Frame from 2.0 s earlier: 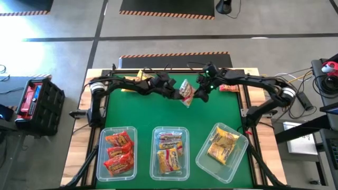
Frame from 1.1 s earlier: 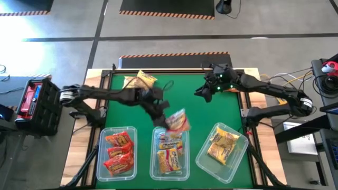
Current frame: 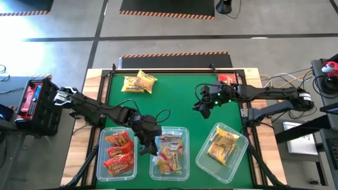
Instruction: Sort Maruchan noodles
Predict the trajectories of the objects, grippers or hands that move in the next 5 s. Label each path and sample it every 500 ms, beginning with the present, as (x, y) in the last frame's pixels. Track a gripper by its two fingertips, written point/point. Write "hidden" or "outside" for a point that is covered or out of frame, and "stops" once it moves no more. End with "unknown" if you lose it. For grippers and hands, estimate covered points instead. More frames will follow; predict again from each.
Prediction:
red noodle packet: (228, 83) (228, 83) (228, 83) (228, 83) (228, 83) (228, 83) (219, 86) (201, 92) (193, 95) stops
robot's left gripper: (157, 153)/(156, 156) (158, 151)/(158, 154) (164, 141)/(164, 144) (174, 114)/(173, 117) (180, 102)/(180, 105) (177, 103)/(177, 104) (174, 98)/(174, 100) (174, 96)/(173, 97) (175, 96)/(174, 97) (177, 95)/(178, 95) (180, 91)/(182, 91)
robot's right gripper: (193, 108)/(194, 105) (194, 107)/(196, 104) (201, 98)/(204, 94) (216, 89)/(220, 87) (222, 89)/(226, 87) (222, 85)/(226, 83) (217, 90)/(221, 88) (192, 88)/(194, 87) (199, 91)/(201, 89) (199, 95)/(201, 92) (197, 96)/(199, 93)

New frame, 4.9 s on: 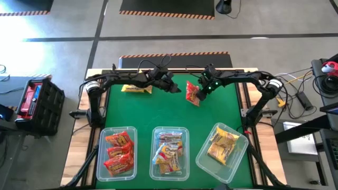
red noodle packet: (193, 93) (190, 93) (189, 93) (189, 93) (189, 94) (189, 94) (189, 94) (188, 96) (187, 99) (186, 102) (178, 103)
robot's left gripper: (180, 91)/(181, 91) (181, 90)/(183, 91) (184, 92)/(185, 92) (183, 92)/(185, 93) (181, 92)/(183, 93) (178, 89)/(180, 90) (180, 90)/(182, 90) (180, 92)/(185, 93) (183, 95)/(188, 96) (184, 96)/(186, 97) (185, 92)/(187, 92)
robot's right gripper: (198, 96)/(200, 94) (195, 96)/(197, 93) (193, 96)/(196, 94) (193, 96)/(196, 94) (193, 96)/(196, 94) (193, 97)/(195, 94) (193, 97)/(195, 94) (193, 99)/(194, 96) (191, 101)/(193, 98) (193, 101)/(195, 98) (197, 98)/(199, 95)

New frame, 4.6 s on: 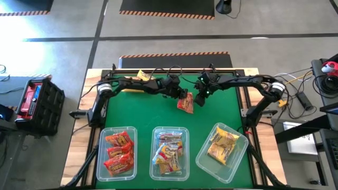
red noodle packet: (185, 102) (177, 103) (168, 103) (137, 135) (124, 152) (122, 158) (121, 164) (121, 167) stops
robot's left gripper: (184, 97)/(186, 97) (184, 90)/(186, 91) (169, 96)/(170, 98) (138, 129)/(140, 132) (123, 149)/(124, 152) (116, 160)/(117, 164) (115, 162)/(116, 166) (116, 164)/(117, 167) (113, 163)/(114, 168) (125, 138)/(128, 143) (136, 102)/(139, 107)
robot's right gripper: (194, 101)/(196, 98) (198, 96)/(200, 93) (198, 94)/(201, 92) (202, 101)/(204, 99) (201, 106)/(203, 103) (201, 107)/(203, 104) (201, 106)/(203, 103) (202, 106)/(204, 103) (203, 107)/(205, 103) (204, 103)/(206, 100) (206, 95)/(209, 92)

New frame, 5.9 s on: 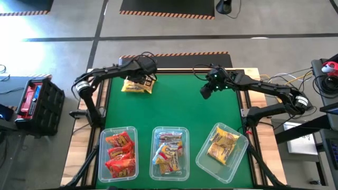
yellow noodle packet: (145, 82) (154, 84) (163, 86) (171, 88) (170, 88) (170, 88) (172, 90) (176, 94) (180, 99) stops
robot's left gripper: (134, 78)/(139, 79) (132, 76)/(137, 77) (143, 82)/(147, 83) (166, 87)/(169, 88) (163, 83)/(167, 85) (158, 89)/(162, 91) (160, 90)/(163, 91) (166, 94)/(169, 95) (172, 92)/(175, 95) (174, 97)/(177, 100) (169, 99)/(171, 102)
robot's right gripper: (202, 88)/(205, 85) (202, 87)/(205, 84) (202, 87)/(205, 84) (202, 87)/(205, 84) (199, 84)/(203, 82) (196, 80)/(200, 78) (192, 83)/(196, 82) (188, 88)/(191, 87) (189, 85)/(193, 84) (190, 83)/(194, 82) (190, 89)/(193, 88)

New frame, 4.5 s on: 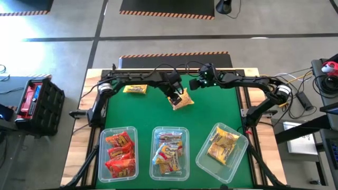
robot's left gripper: (174, 97)/(177, 100) (169, 99)/(171, 102) stops
robot's right gripper: (190, 83)/(194, 82) (190, 89)/(193, 88) (188, 97)/(191, 96) (185, 97)/(187, 97) (184, 97)/(187, 96) (184, 97)/(187, 96) (186, 95)/(190, 95) (183, 91)/(187, 90) (179, 93)/(182, 93) (178, 94)/(180, 94) (178, 96)/(181, 96)

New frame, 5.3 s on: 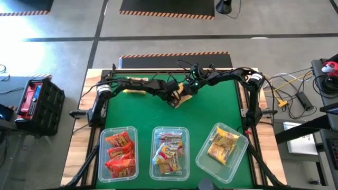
yellow noodle packet: (180, 96) (180, 96) (180, 97) (184, 96) (188, 97) (194, 107) (214, 141) (226, 137) (226, 138) (225, 140) (224, 144)
robot's left gripper: (169, 98)/(172, 100) (171, 99)/(174, 102) (171, 98)/(173, 101) (165, 91)/(168, 94) (159, 92)/(163, 94) (159, 96)/(162, 98) (159, 97)/(162, 101) (159, 97)/(162, 100) (159, 98)/(162, 100) (161, 101)/(164, 103) (153, 87)/(157, 89)
robot's right gripper: (179, 96)/(181, 96) (179, 96)/(182, 95) (180, 96)/(182, 96) (185, 98)/(187, 98) (189, 95)/(190, 94) (195, 106)/(196, 105) (216, 140)/(216, 139) (227, 140)/(229, 136) (227, 138)/(228, 134) (231, 139)/(231, 133) (223, 123)/(223, 116)

